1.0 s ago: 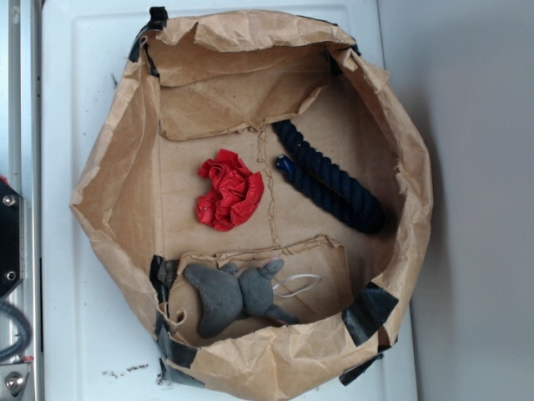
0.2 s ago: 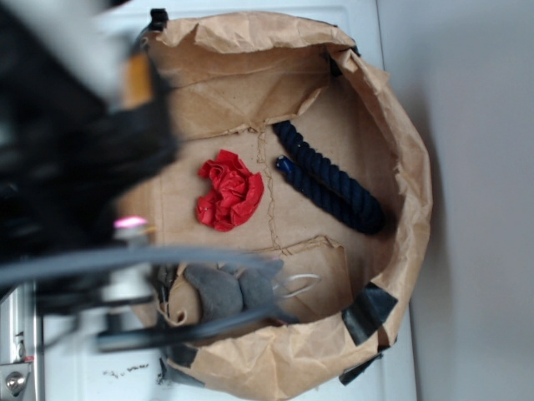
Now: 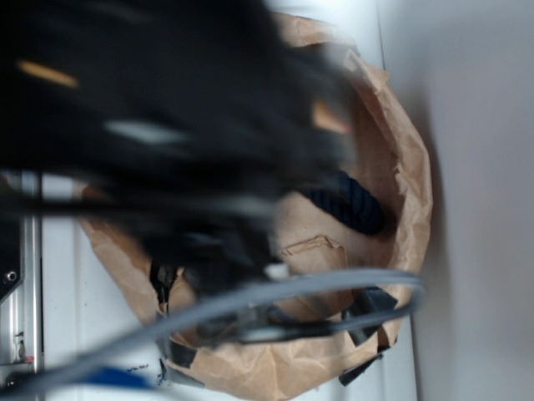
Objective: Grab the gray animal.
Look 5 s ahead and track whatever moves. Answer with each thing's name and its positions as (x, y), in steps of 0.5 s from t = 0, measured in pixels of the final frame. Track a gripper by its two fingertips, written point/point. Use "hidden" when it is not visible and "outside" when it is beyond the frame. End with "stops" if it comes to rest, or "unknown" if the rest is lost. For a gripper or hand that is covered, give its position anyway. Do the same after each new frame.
gray plush bunny: hidden hidden hidden hidden (234, 295) (244, 289) (222, 284) (212, 265) (238, 302) (245, 314) (255, 324)
red crumpled paper: hidden hidden (229, 191) hidden hidden hidden hidden hidden (210, 197) (210, 197) (222, 195)
black robot gripper: (221, 272)/(221, 196) (235, 272)/(242, 186) (238, 288)/(249, 200) (236, 297)/(247, 215) (234, 305)/(246, 230) (251, 300)/(257, 258) (232, 297)/(237, 263) (232, 252)/(234, 218) (299, 177)/(297, 138) (271, 287)/(272, 228) (244, 347)/(249, 280)

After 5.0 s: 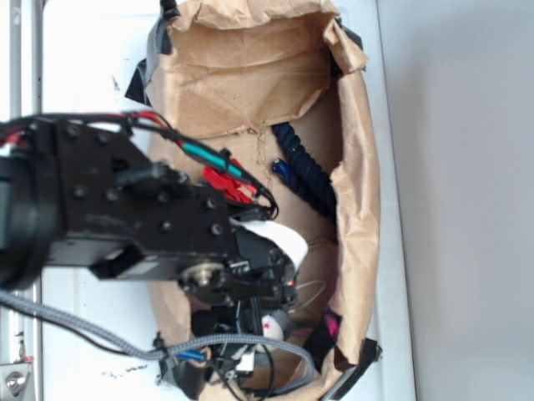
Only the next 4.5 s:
gray plush bunny: (255, 324) (264, 324) (264, 324) (266, 316) (268, 312) (268, 312) hidden hidden (282, 266) (301, 201)
red crumpled paper: (222, 195) hidden hidden hidden (208, 193) (208, 193) (219, 197) (214, 195) (210, 194) (208, 193)
black robot gripper: (244, 347)/(249, 280) (257, 338)/(271, 281) (256, 338)/(271, 284) (257, 297)/(269, 253) (249, 259)/(257, 217) (258, 304)/(267, 249) (263, 343)/(279, 292) (265, 319)/(279, 277) (266, 295)/(279, 261) (291, 222)/(299, 189)

